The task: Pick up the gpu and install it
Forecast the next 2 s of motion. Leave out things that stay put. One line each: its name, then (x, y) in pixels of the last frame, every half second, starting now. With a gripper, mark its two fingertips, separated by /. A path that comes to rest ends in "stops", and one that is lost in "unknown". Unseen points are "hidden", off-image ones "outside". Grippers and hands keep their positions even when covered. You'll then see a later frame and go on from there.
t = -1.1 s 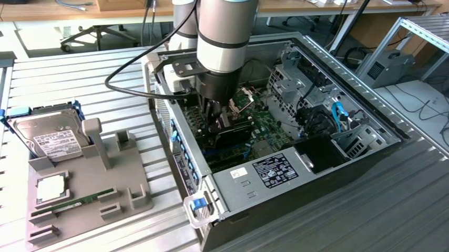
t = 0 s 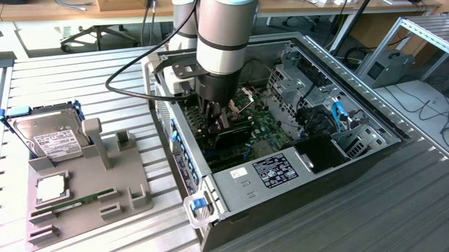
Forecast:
gripper: (209, 135)/(209, 135) (209, 131)/(209, 131) (218, 128)/(218, 128) (228, 126)/(228, 126) (236, 124)/(236, 124)

